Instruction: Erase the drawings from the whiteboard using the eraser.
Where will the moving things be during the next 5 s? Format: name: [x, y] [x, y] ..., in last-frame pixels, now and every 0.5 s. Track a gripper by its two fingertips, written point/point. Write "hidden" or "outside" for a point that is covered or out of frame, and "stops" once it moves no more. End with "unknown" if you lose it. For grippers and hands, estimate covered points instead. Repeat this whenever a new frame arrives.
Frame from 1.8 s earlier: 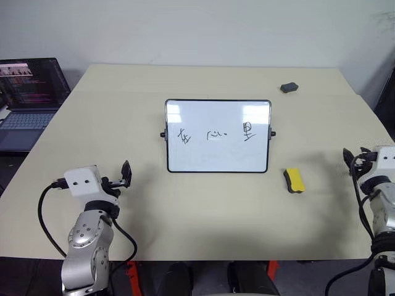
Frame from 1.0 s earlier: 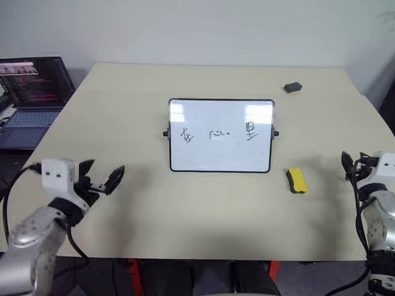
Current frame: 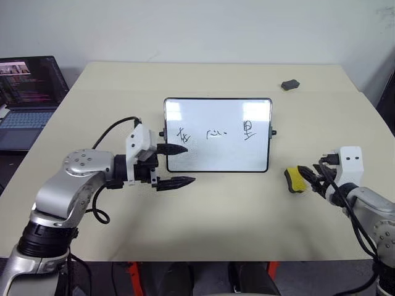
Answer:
yellow and black eraser: [294, 180] [294, 180] [294, 180] [294, 180] [286, 177] [260, 165] [219, 141] [184, 128] [182, 146] [186, 126] [176, 138]
left gripper: [188, 150]/[196, 179] [196, 152]/[202, 182] [201, 154]/[206, 184] [200, 154]/[205, 184] [187, 151]/[197, 178] [160, 146]/[178, 167] [144, 146]/[163, 163] [143, 146]/[162, 162] [146, 140]/[165, 159] stops
right gripper: [297, 166]/[313, 164] [288, 169]/[307, 166] [283, 172]/[305, 168] [284, 173]/[304, 170] [275, 171]/[290, 168] [246, 162]/[261, 155] [205, 140]/[218, 131] [174, 129]/[183, 117] [173, 149]/[181, 137] [177, 127]/[186, 115] [168, 140]/[175, 128]

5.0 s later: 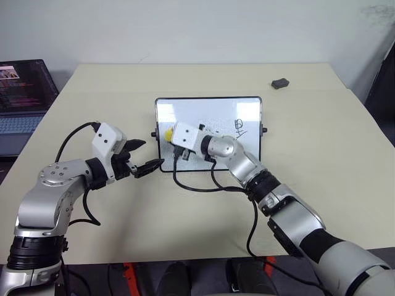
yellow and black eraser: [176, 138] [179, 132] [180, 131] [177, 140] [177, 136] [179, 133] [205, 151] [227, 148] [225, 133] [214, 131] [205, 135]
left gripper: [146, 142]/[165, 160] [146, 144]/[164, 161] [142, 148]/[161, 165] [140, 150]/[159, 166] [140, 150]/[159, 166] [140, 150]/[159, 166] [151, 149]/[169, 167] [167, 145]/[183, 165] [171, 146]/[186, 166] [170, 148]/[184, 169] [169, 149]/[183, 169]
right gripper: [168, 140]/[175, 128] [171, 134]/[179, 122] [172, 132]/[180, 121] [170, 142]/[177, 130] [170, 138]/[177, 126] [170, 135]/[178, 123] [192, 152]/[203, 141] [213, 147]/[226, 138] [213, 132]/[225, 123] [205, 131]/[215, 121] [196, 135]/[206, 126]

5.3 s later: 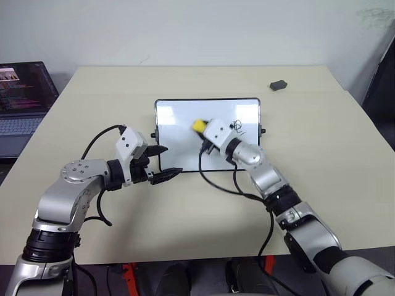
yellow and black eraser: [203, 130] [204, 134] [206, 142] [218, 131] [226, 137] [236, 152] [260, 160] [258, 126] [246, 136] [245, 133] [246, 121]
left gripper: [169, 149]/[183, 169] [169, 149]/[183, 169] [169, 148]/[184, 168] [170, 148]/[184, 168] [170, 148]/[185, 168] [174, 148]/[189, 169] [187, 145]/[201, 167] [199, 141]/[212, 164] stops
right gripper: [193, 129]/[204, 120] [195, 135]/[205, 125] [197, 142]/[207, 133] [209, 130]/[219, 121] [215, 135]/[227, 128] [222, 149]/[236, 143] [247, 156]/[261, 150] [247, 122]/[261, 117] [235, 132]/[248, 126] [234, 130]/[247, 124] [236, 117]/[249, 112]

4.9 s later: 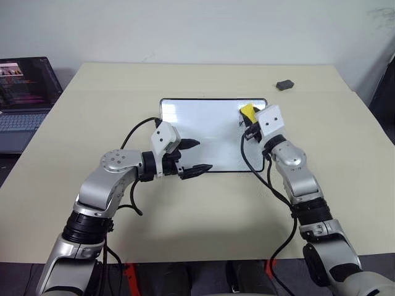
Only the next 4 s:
yellow and black eraser: [250, 115] [231, 143] [248, 128] [251, 141] [259, 148] [286, 166] [301, 181] stops
left gripper: [201, 143]/[213, 166] [201, 142]/[213, 165] [199, 142]/[212, 165] [200, 143]/[213, 167] [202, 144]/[214, 169] [215, 149]/[222, 178] [244, 170]/[243, 202] stops
right gripper: [239, 111]/[254, 107] [220, 141]/[233, 134] [238, 123]/[251, 119] [240, 138]/[254, 133] [246, 144]/[261, 139] [274, 160]/[290, 157] [292, 173]/[307, 171] [292, 172]/[308, 170] [286, 173]/[312, 171]

